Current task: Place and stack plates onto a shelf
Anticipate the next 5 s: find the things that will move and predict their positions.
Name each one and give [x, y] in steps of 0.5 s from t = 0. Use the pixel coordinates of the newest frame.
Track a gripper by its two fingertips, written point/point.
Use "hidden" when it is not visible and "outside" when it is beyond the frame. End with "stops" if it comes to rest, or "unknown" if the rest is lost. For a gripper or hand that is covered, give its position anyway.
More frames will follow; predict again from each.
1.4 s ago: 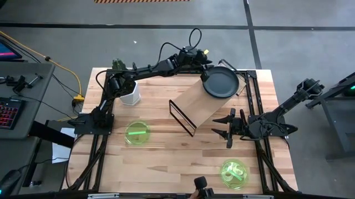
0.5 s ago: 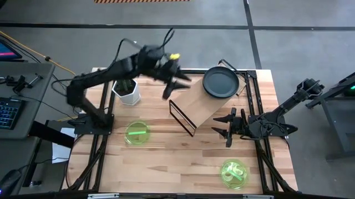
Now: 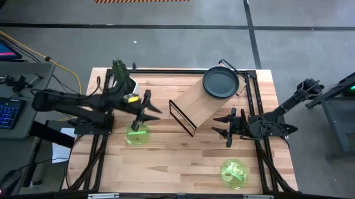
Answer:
translucent green plate: [234, 174] [234, 174] [234, 174] [234, 174] [234, 174] [234, 174] [233, 174] [229, 175] [222, 181] stops
robot's right gripper: [212, 127]/[213, 120] [212, 125]/[214, 118] [212, 125]/[214, 118] [213, 135]/[214, 129] [228, 161]/[232, 156] [229, 162]/[233, 157] [231, 162]/[235, 157] [233, 162]/[233, 162] [225, 165]/[225, 165] [223, 162]/[223, 162] [221, 178]/[222, 176]

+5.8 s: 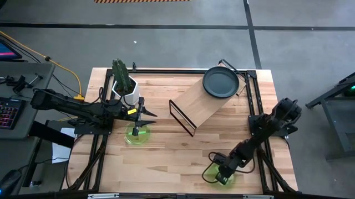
translucent green plate: [220, 173] [211, 162] [212, 160] [213, 159] [213, 158] [212, 159] [210, 164] [205, 165] [198, 130] [197, 101] [196, 103]
robot's right gripper: [222, 174]/[222, 174] [213, 162]/[213, 162] [221, 148]/[221, 148] [220, 148]/[225, 145] [217, 150]/[221, 147] [218, 149]/[218, 149] [219, 154]/[219, 154] [212, 154]/[212, 154] [207, 118]/[207, 118] [211, 90]/[211, 90] [206, 95]/[206, 95]

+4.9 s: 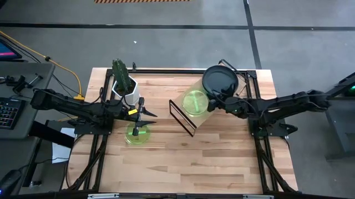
robot's right gripper: [207, 94]/[207, 94] [206, 95]/[207, 95] [204, 97]/[207, 95] [216, 140]/[217, 137] [218, 126]/[221, 124] [218, 113]/[219, 113] [219, 105]/[219, 105] [220, 103]/[220, 103] [220, 104]/[220, 104] [213, 104]/[213, 104] [214, 101]/[214, 101]

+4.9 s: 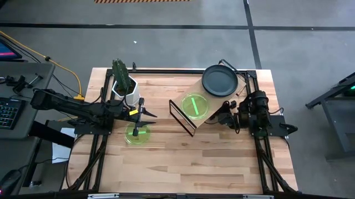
translucent green plate: [195, 106] [192, 104] [189, 102] [187, 100] stops
translucent green plate: hidden hidden hidden hidden hidden [206, 104] [205, 111] [203, 121] [203, 129] [203, 138] [203, 143]
robot's right gripper: [215, 101]/[215, 101] [211, 98]/[211, 98] [208, 97]/[208, 97] [207, 95]/[207, 95] [206, 100]/[206, 100] [205, 109]/[205, 109] [202, 119]/[202, 119] [206, 143]/[206, 143] [202, 149]/[202, 149] [217, 138]/[220, 135] [212, 135]/[216, 133]

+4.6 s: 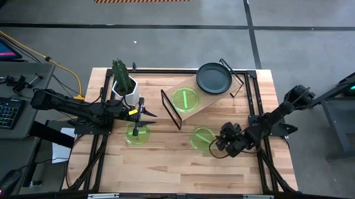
translucent green plate: [203, 139] [202, 144] [202, 149] [201, 144] [197, 108] [193, 103] [189, 98] [186, 98] stops
robot's left gripper: [157, 117]/[157, 122] [157, 117]/[157, 122] [157, 117]/[157, 122] [157, 117]/[157, 122] [157, 117]/[157, 122] [157, 117]/[157, 122] [157, 117]/[157, 122] [157, 117]/[157, 122] [157, 118]/[156, 123] [157, 117]/[157, 122] [150, 131]/[149, 135]
robot's right gripper: [216, 136]/[219, 133] [211, 135]/[215, 133] [212, 135]/[212, 135] [209, 141]/[209, 141] [212, 95]/[212, 95] [205, 88]/[205, 88] [203, 89]/[203, 89] [197, 92]/[200, 91] [201, 95]/[203, 91] [200, 108]/[202, 102] [200, 108]/[202, 102]

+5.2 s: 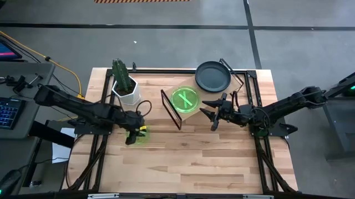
translucent green plate: [137, 133] [137, 133] [137, 132] [137, 131] [137, 131] [141, 128] [149, 122] [156, 113] [168, 103] [180, 96] [186, 98]
robot's left gripper: [145, 132]/[144, 136] [143, 147]/[142, 151] [141, 146]/[141, 150] [144, 145]/[144, 149] [140, 140]/[140, 144] [138, 140]/[138, 141] [143, 143]/[143, 143] [151, 126]/[151, 126] [153, 113]/[153, 113] [171, 105]/[171, 105] [179, 109]/[179, 109]

